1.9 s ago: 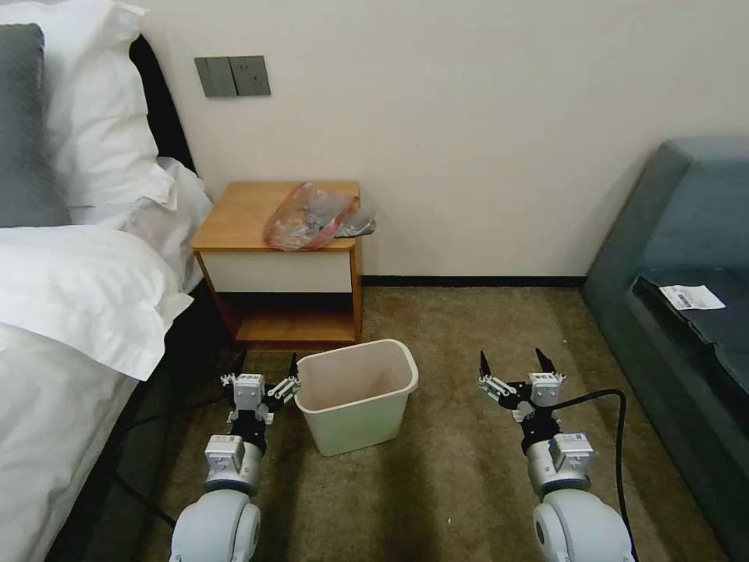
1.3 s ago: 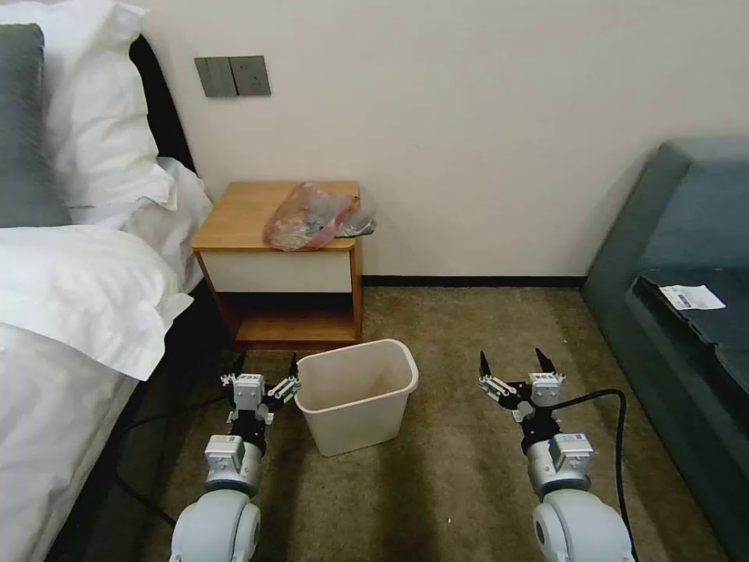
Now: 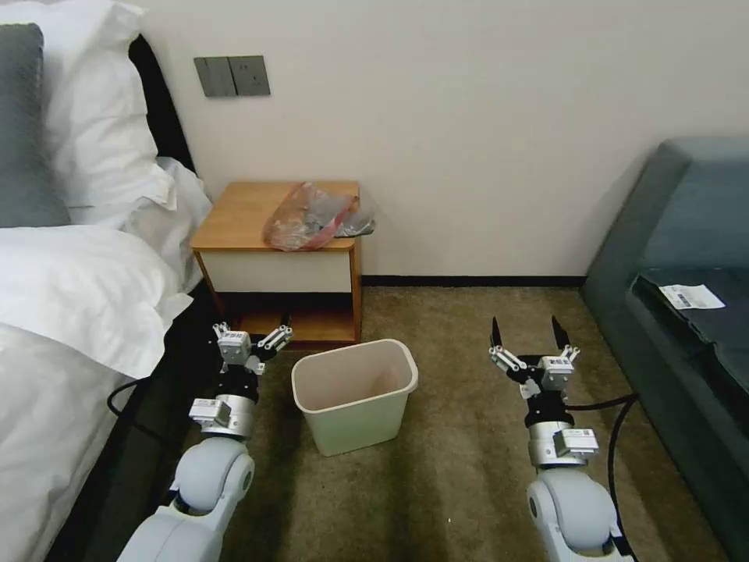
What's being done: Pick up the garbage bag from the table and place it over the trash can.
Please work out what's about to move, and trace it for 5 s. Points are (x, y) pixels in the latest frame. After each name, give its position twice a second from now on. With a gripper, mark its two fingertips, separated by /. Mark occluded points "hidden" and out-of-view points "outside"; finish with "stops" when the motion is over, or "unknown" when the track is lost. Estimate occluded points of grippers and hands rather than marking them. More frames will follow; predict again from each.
robot's left gripper: (238, 299)/(288, 300) (249, 304)/(301, 306) (246, 307)/(299, 308) (247, 313)/(298, 313) (249, 319)/(299, 318) (249, 326)/(301, 324) (249, 332)/(301, 331) (252, 335)/(305, 333) (254, 338)/(307, 337) stops
robot's right gripper: (554, 320)/(497, 320) (514, 274)/(462, 284) (435, 254)/(394, 256) (396, 215)/(366, 193) (388, 230)/(361, 207) (381, 235)/(355, 214) (387, 234)/(361, 213) (379, 235)/(354, 216) (372, 232)/(357, 220) (366, 226)/(365, 226) (358, 232)/(358, 232)

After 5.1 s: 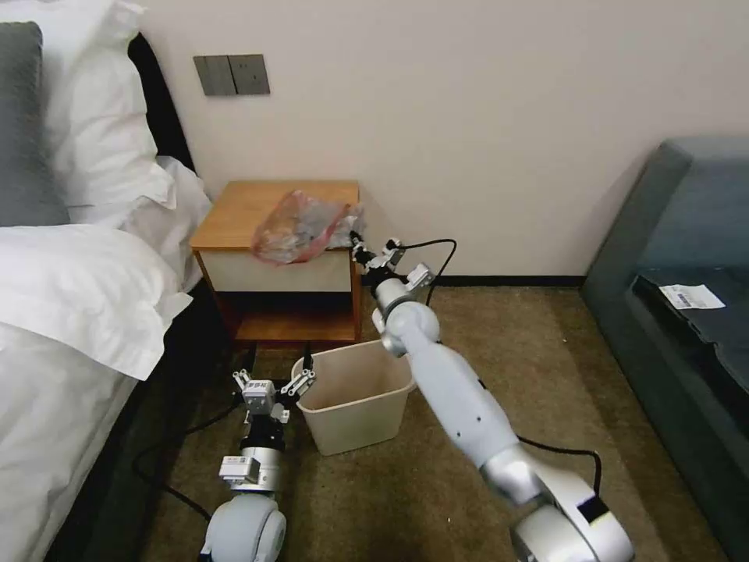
translucent garbage bag with red drawstring: (305, 228) (295, 259) (301, 300) (321, 334) (322, 354) (324, 364) stops
robot's left gripper: (256, 342)/(308, 342) (255, 344)/(307, 343) (232, 321)/(287, 314) (211, 323)/(269, 312) (211, 325)/(269, 314) (212, 326)/(270, 315) (214, 324)/(271, 313) (217, 323)/(274, 312) (221, 325)/(277, 315) (232, 339)/(283, 326) (257, 362)/(309, 354)
robot's right gripper: (350, 233)/(350, 233) (337, 243)/(336, 243) (352, 297)/(352, 297) (359, 342)/(359, 342) (356, 375)/(356, 375) (374, 372)/(374, 372) (378, 377)/(377, 377) (395, 371)/(375, 372) (420, 353)/(381, 358) (421, 286)/(377, 297) (426, 277)/(382, 288)

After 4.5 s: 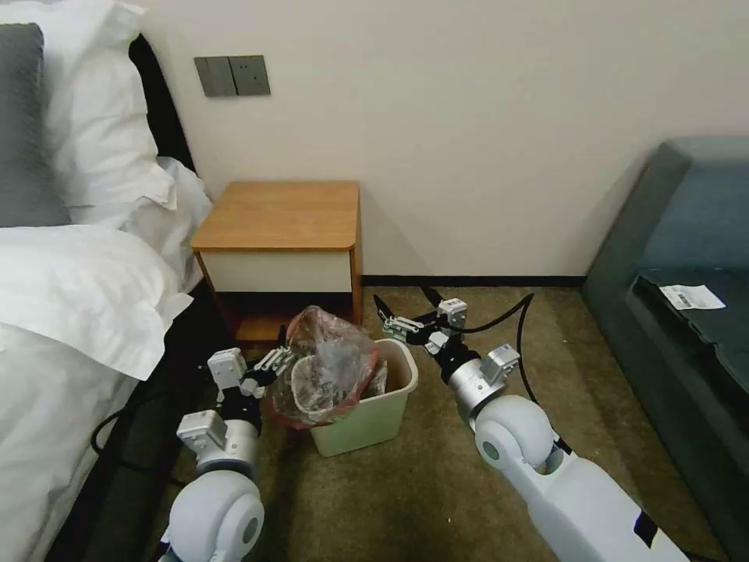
translucent garbage bag with red drawstring: (326, 368) (327, 368) (328, 368) (329, 368) (329, 368) (330, 368) (331, 368) (328, 364) (325, 351) (316, 344) (310, 343)
cream plastic trash can: (355, 395) (355, 395) (355, 395) (355, 395) (355, 395) (354, 395) (353, 397) (350, 390) (347, 370) (336, 361) (329, 361)
robot's left gripper: (232, 339)/(283, 326) (257, 362)/(309, 354) (260, 378)/(309, 368) (263, 381)/(303, 372) (267, 384)/(306, 375) (280, 387)/(307, 379) (295, 386)/(298, 385) (298, 387)/(298, 387) (288, 362)/(288, 362) (262, 347)/(262, 347) (261, 344)/(262, 344)
robot's right gripper: (421, 286)/(377, 297) (426, 277)/(382, 288) (431, 281)/(386, 291) (436, 286)/(391, 295) (436, 287)/(391, 296) (437, 286)/(391, 296) (438, 284)/(391, 294) (438, 282)/(391, 292) (423, 281)/(376, 292) (384, 295)/(343, 306) (375, 284)/(340, 306)

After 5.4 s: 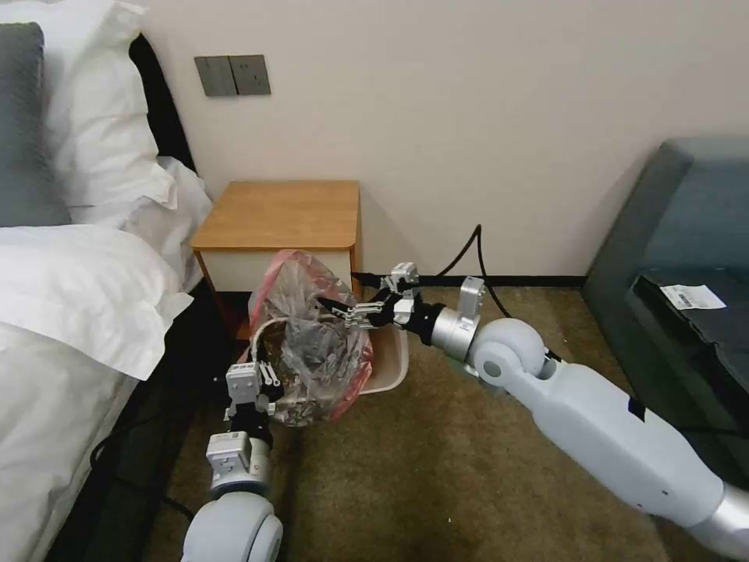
translucent garbage bag with red drawstring: (310, 340) (308, 340) (306, 340) (307, 338) (316, 345) (325, 347) (329, 350) (324, 344) (321, 335) (317, 325) (315, 317)
cream plastic trash can: (329, 356) (328, 355) (328, 354) (326, 354) (322, 351) (323, 349) (326, 349) (322, 343) (319, 335) (317, 326) (314, 319)
robot's left gripper: (260, 337)/(260, 337) (260, 333)/(260, 333) (259, 334)/(259, 333) (256, 333)/(256, 333) (250, 331)/(250, 331) (247, 326)/(247, 326) (247, 319)/(247, 319) (245, 317)/(246, 316) (246, 321)/(247, 321) (251, 329)/(251, 329) (252, 330)/(252, 330)
robot's right gripper: (352, 275)/(320, 299) (334, 282)/(313, 298) (326, 288)/(321, 291) (325, 288)/(325, 288) (370, 282)/(369, 282) (391, 284)/(391, 284) (397, 298)/(396, 298) (380, 308)/(380, 308) (380, 285)/(373, 291) (405, 251)/(377, 271) (415, 244)/(377, 267)

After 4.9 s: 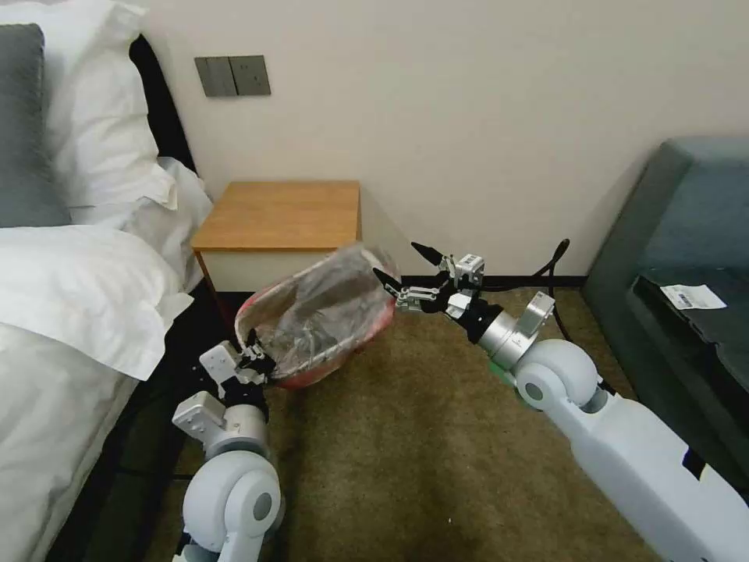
translucent garbage bag with red drawstring: (315, 317) (314, 317) (313, 315) (313, 312) (312, 308) (312, 307) (314, 301) (321, 298) (330, 305) (329, 311) (327, 317)
cream plastic trash can: (315, 320) (313, 319) (312, 317) (311, 313) (310, 310) (310, 309) (310, 303) (318, 301) (328, 307) (328, 314) (326, 320)
robot's left gripper: (253, 331)/(253, 331) (246, 329)/(246, 329) (244, 323)/(244, 323) (243, 322)/(243, 322) (242, 320)/(242, 319) (241, 320)/(241, 319) (241, 317)/(242, 317) (258, 330)/(258, 330) (266, 338)/(266, 338) (274, 350)/(275, 349) (263, 335)/(263, 334)
robot's right gripper: (415, 245)/(377, 270) (408, 263)/(372, 263) (401, 308)/(363, 307) (390, 314)/(362, 312) (381, 313)/(375, 313) (381, 306)/(381, 306) (392, 312)/(391, 312) (403, 308)/(403, 308) (410, 310)/(410, 310) (419, 315)/(419, 315) (424, 314)/(418, 315)

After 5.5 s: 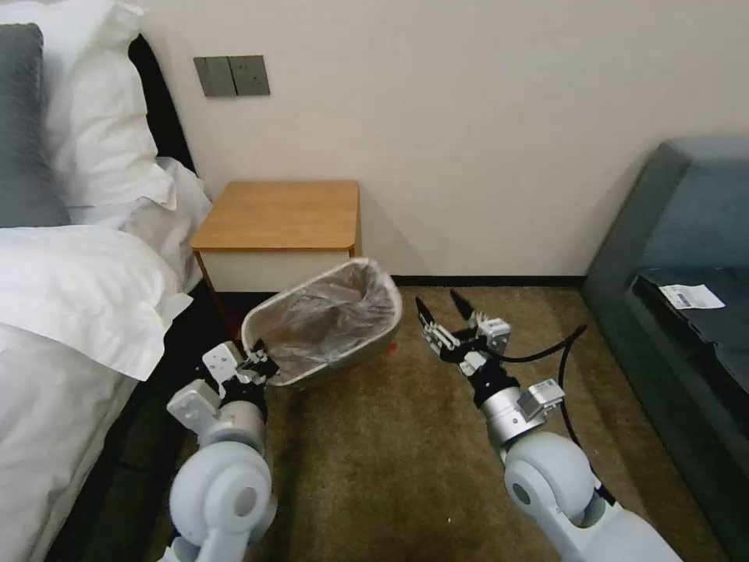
translucent garbage bag with red drawstring: (324, 322) (313, 333) (302, 344) (300, 344) (300, 345) (300, 348) (301, 351) (299, 349) (301, 345) (318, 348) (336, 355)
cream plastic trash can: (324, 326) (314, 336) (304, 347) (304, 345) (305, 347) (307, 349) (309, 352) (307, 350) (305, 347) (318, 351) (336, 358)
robot's left gripper: (257, 342)/(258, 341) (234, 333)/(235, 333) (239, 331)/(239, 331) (240, 329)/(241, 329) (242, 331)/(242, 331) (242, 333)/(243, 333) (246, 341)/(246, 341) (239, 336)/(239, 335) (239, 333)/(239, 333) (251, 340)/(252, 340) (289, 368)/(289, 368)
robot's right gripper: (455, 290)/(419, 298) (382, 290)/(360, 322) (339, 339)/(339, 340) (308, 347)/(308, 347) (293, 337)/(293, 337) (295, 337)/(295, 337) (283, 343)/(282, 343) (280, 345)/(280, 346) (307, 339)/(307, 339) (408, 282)/(398, 294) (471, 280)/(427, 298)

